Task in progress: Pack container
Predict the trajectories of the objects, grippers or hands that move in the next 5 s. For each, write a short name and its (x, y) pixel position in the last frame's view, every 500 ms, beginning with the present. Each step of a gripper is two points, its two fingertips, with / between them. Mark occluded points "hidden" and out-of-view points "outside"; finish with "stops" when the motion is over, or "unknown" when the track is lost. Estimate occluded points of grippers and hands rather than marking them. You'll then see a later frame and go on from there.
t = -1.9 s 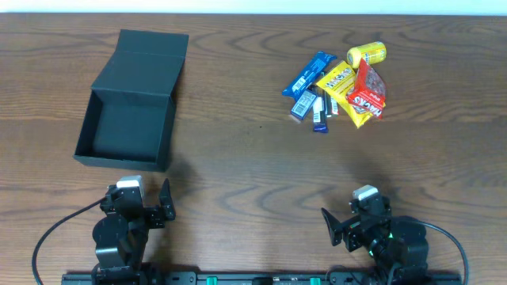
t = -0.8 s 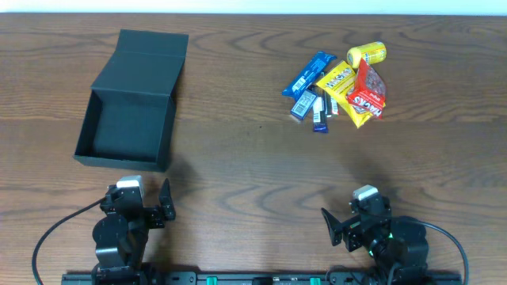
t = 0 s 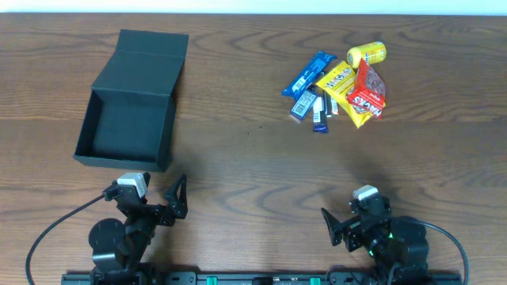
dark box with open lid: (134, 101) (134, 101) (134, 101) (134, 101) (146, 101) (167, 102) (203, 106) (239, 110) stops
left gripper: (127, 177)/(184, 175) (111, 150)/(173, 148) (111, 127)/(173, 129) (127, 123)/(174, 125) (162, 127)/(186, 129) (199, 132)/(207, 133) (236, 138)/(244, 139) (273, 144)/(281, 146) (250, 128)/(297, 131) (181, 133)/(232, 139) (189, 138)/(222, 141)

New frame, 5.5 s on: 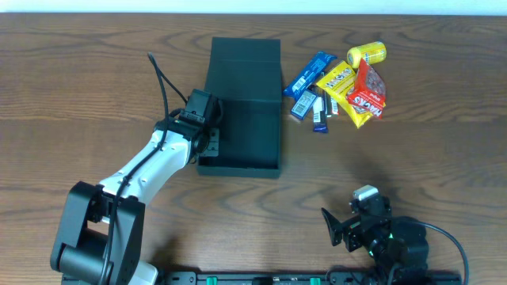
left gripper: (196, 142)/(212, 143) (200, 142)/(214, 143) (182, 139)/(226, 140) (161, 131)/(216, 135) (161, 134)/(216, 137) (160, 125)/(215, 128) (163, 124)/(216, 126) (166, 122)/(218, 125) stops
right gripper: (322, 209)/(371, 194) (322, 209)/(371, 194) (322, 207)/(371, 193) (324, 200)/(372, 188) (314, 196)/(334, 194) (320, 152)/(342, 157) (308, 109)/(338, 123) (296, 67)/(334, 89) (287, 45)/(328, 73) (286, 58)/(323, 83) (294, 69)/(317, 83)

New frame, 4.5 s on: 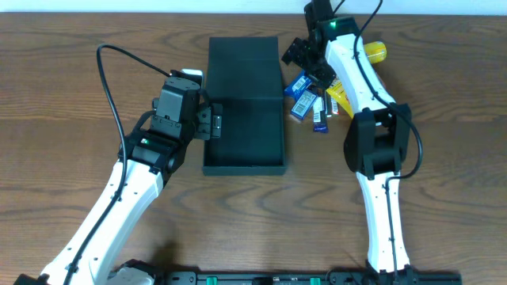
long blue cookie packet: (309, 74) (307, 75) (305, 64) (302, 53) (293, 48) (258, 77) (236, 91) (244, 103) (247, 114) (246, 124) (245, 129)
left gripper: (168, 121)/(219, 123) (168, 121)/(219, 123) (149, 117)/(202, 116) (131, 113)/(184, 109) (106, 109)/(160, 101) (83, 114)/(134, 101) (77, 116)/(128, 102) stops
right gripper: (286, 58)/(323, 83) (294, 69)/(317, 83) (294, 61)/(315, 72) (293, 54)/(313, 61) (284, 51)/(304, 53) (255, 85)/(269, 74) (244, 104)/(252, 88) (257, 116)/(263, 99) (264, 127)/(269, 109) (262, 135)/(265, 117) (259, 136)/(261, 120)

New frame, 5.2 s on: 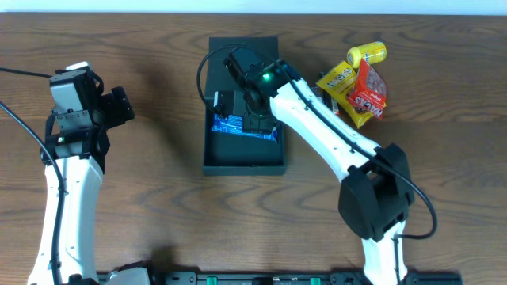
right gripper: (257, 133)/(260, 119) (249, 144)/(256, 122) (250, 146)/(257, 119) (254, 143)/(260, 115) (264, 108)/(288, 90) (276, 74)/(318, 66) (300, 62)/(353, 60) (334, 53)/(383, 56) (345, 14)/(392, 26) (352, 30)/(395, 44) (350, 41)/(392, 49)

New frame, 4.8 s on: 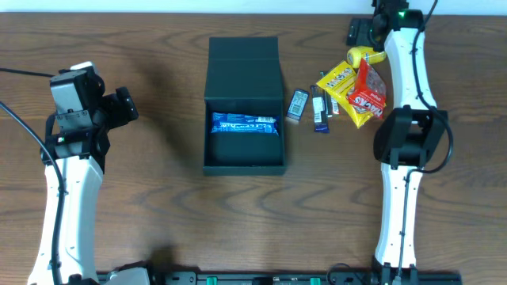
yellow candy bottle: (367, 55) (369, 60) (374, 61) (375, 61) (370, 58) (373, 59) (374, 59) (371, 59) (367, 59) (361, 55) (349, 48)
red candy bag: (368, 90) (370, 91) (389, 97) (397, 99) stops
right gripper: (349, 37)/(393, 46) (353, 50)/(391, 55) (359, 53)/(389, 57) (362, 53)/(388, 58) (356, 40)/(390, 46) (351, 30)/(396, 38) (355, 43)/(396, 54) (353, 47)/(392, 58) (351, 54)/(386, 63) (347, 53)/(372, 60) (337, 46)/(360, 52)

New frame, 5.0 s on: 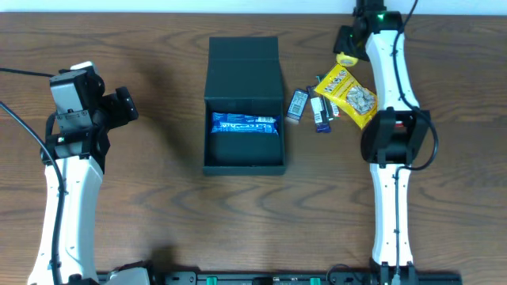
yellow candy bottle: (349, 48) (307, 48) (299, 63) (299, 66) stops
right gripper: (337, 46)/(360, 52) (295, 50)/(318, 50) (288, 62)/(311, 62) (285, 62)/(315, 62) (280, 62)/(323, 62) (322, 25)/(372, 25) (353, 55)/(399, 53) (377, 82)/(419, 79) (379, 92)/(414, 89) (386, 92)/(405, 90) (386, 88)/(404, 87)

